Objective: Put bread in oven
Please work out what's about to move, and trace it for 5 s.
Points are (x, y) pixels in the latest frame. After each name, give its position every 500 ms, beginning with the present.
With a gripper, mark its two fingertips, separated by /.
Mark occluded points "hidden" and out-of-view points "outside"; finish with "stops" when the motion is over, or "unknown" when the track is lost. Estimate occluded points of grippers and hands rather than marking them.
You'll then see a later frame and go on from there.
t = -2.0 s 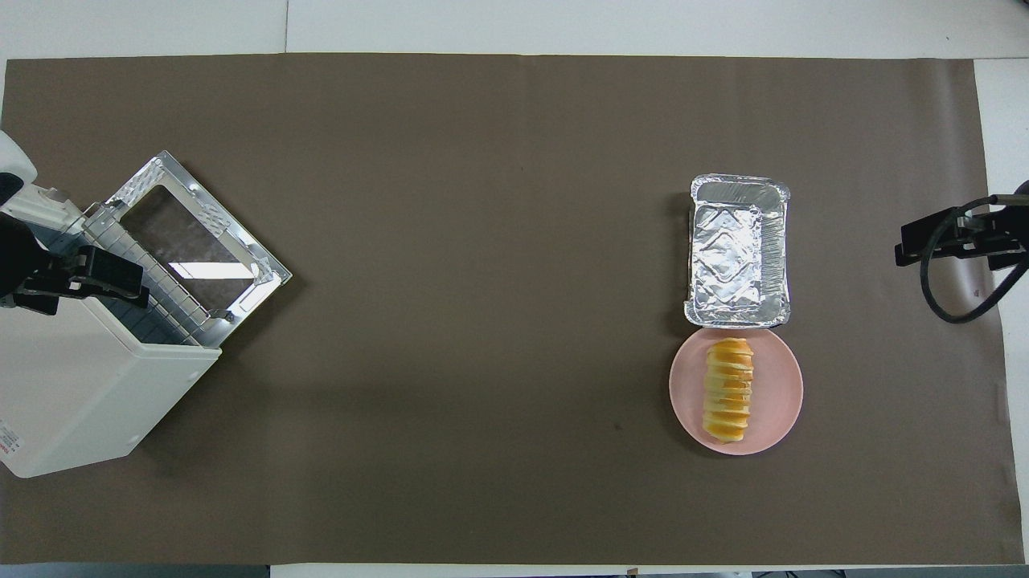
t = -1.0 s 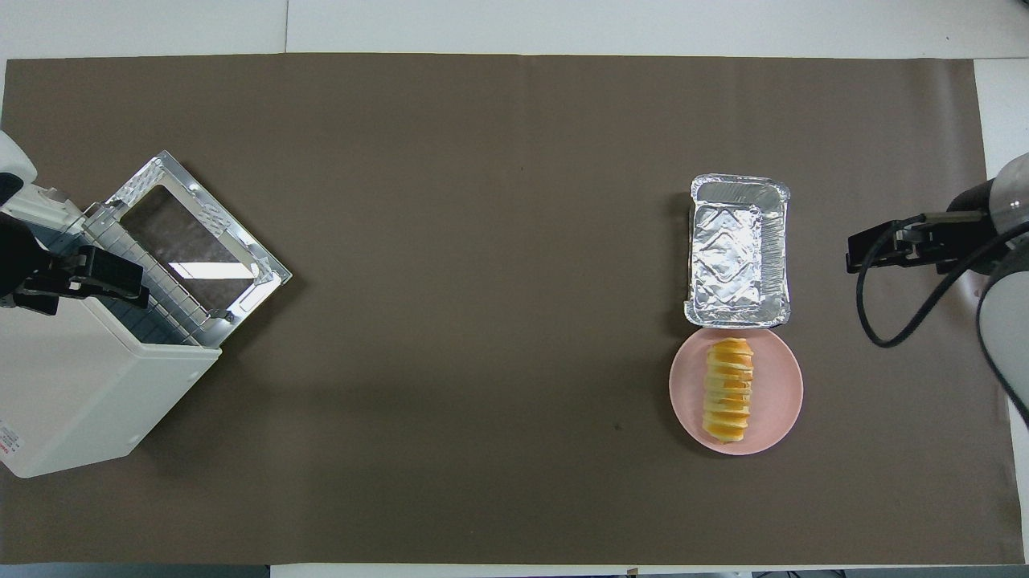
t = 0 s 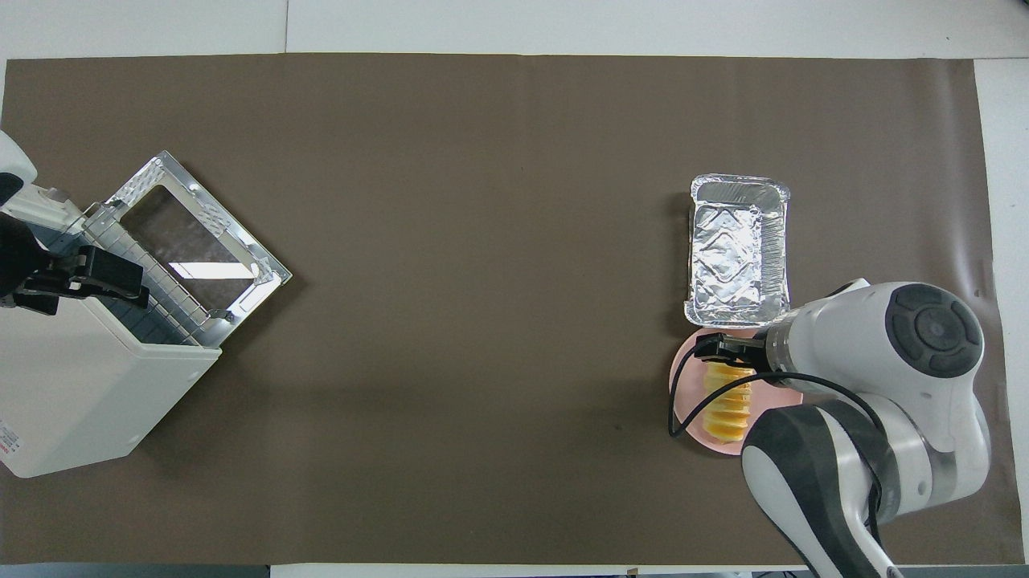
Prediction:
yellow ridged bread loaf: (728, 389) (727, 389) (722, 387) (713, 381) (758, 325) (776, 257) (739, 247) (724, 251) (711, 253) stops
robot's right gripper: (768, 367)/(705, 355) (750, 379)/(693, 368) (734, 378)/(702, 371) (713, 372)/(707, 370) (767, 310)/(762, 308) (773, 243)/(769, 243) (741, 237)/(737, 236) (732, 241)/(728, 240) (727, 241)/(706, 239) (798, 236)/(743, 229) (802, 262)/(749, 255)

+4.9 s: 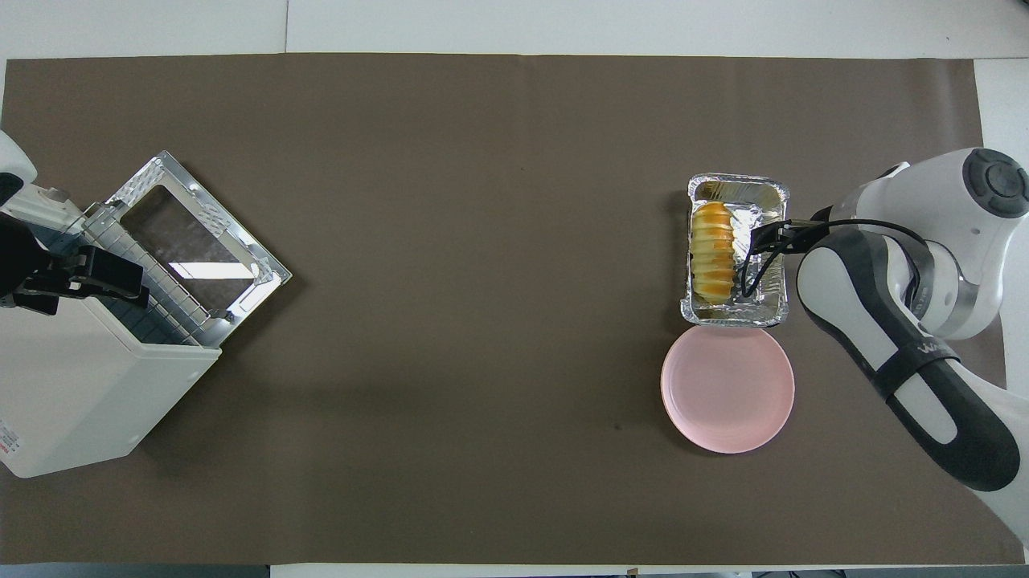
yellow ridged bread loaf: (711, 252) (716, 252) (719, 243) (655, 198) (518, 208) (470, 224) stops
aluminium foil tray: (735, 250) (740, 250) (742, 242) (679, 195) (536, 206) (485, 222) stops
robot's left gripper: (138, 297)/(51, 304) (138, 297)/(51, 304) (138, 297)/(51, 304) (138, 297)/(51, 304) (138, 297)/(51, 304) (138, 297)/(51, 304) (138, 297)/(51, 304) (138, 297)/(51, 304) (195, 249)/(109, 251) (410, 195)/(337, 187) (531, 236)/(468, 226)
robot's right gripper: (805, 256)/(751, 249) (785, 269)/(757, 265) (774, 258)/(773, 258) (732, 210)/(730, 210) (574, 227)/(573, 226) (517, 244)/(516, 244) (551, 252)/(513, 243) (699, 215)/(635, 203) (902, 239)/(825, 235) (965, 260)/(882, 259) (963, 277)/(880, 276)

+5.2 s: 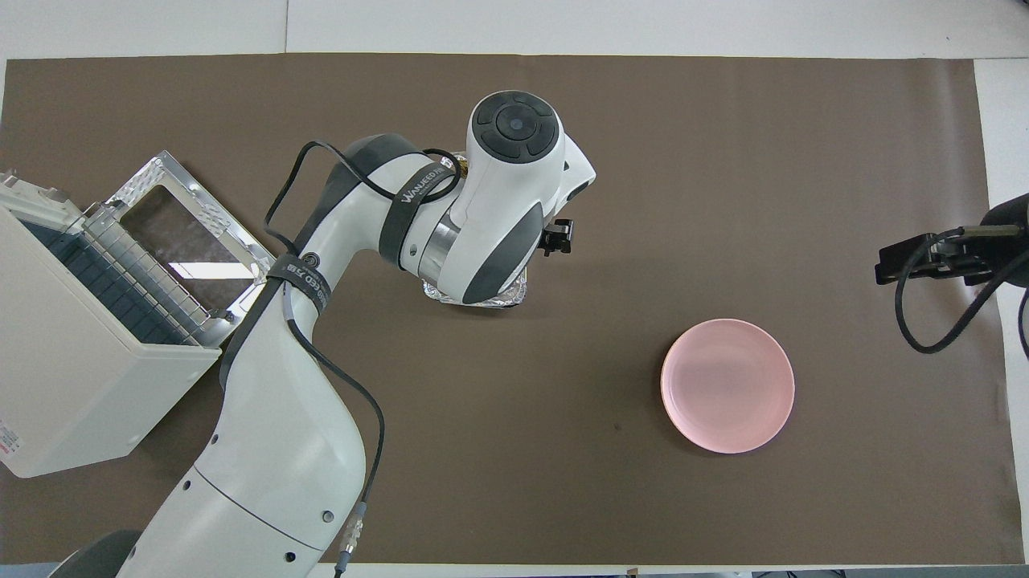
yellow ridged bread loaf: (468, 231) (468, 231) (469, 231) (455, 231) (411, 227) (319, 223) (199, 224) (133, 237) (113, 259) (97, 269) (91, 279)
aluminium foil tray: (482, 230) (482, 230) (483, 230) (470, 230) (426, 224) (332, 218) (210, 216) (139, 233) (121, 254) (104, 265) (93, 273)
robot's left gripper: (543, 246)/(483, 236) (555, 251)/(501, 245) (536, 253)/(521, 252) (521, 254)/(520, 254) (478, 240)/(477, 240) (365, 197)/(364, 197) (256, 191)/(255, 192) (194, 204)/(193, 205) (170, 221)/(169, 222) (153, 237)/(152, 238) (139, 261)/(138, 262)

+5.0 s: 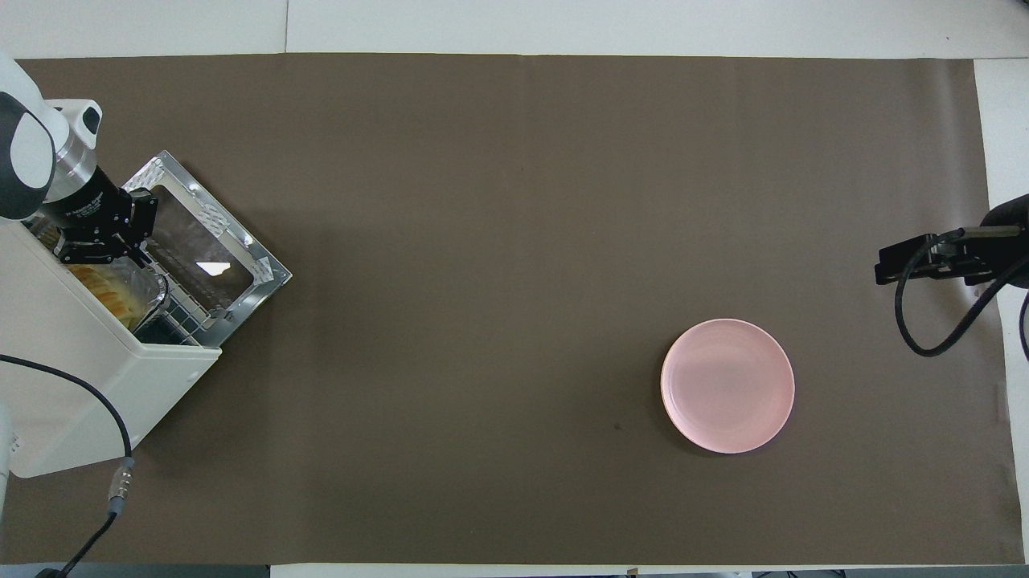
robot's left gripper: (141, 260)/(140, 260) (146, 257)/(124, 271) (156, 206)/(92, 243) (94, 187)/(11, 214) (55, 254)/outside (49, 293)/outside (57, 284)/outside (86, 277)/outside (148, 284)/(64, 272) (155, 276)/(69, 265) (157, 259)/(70, 252)

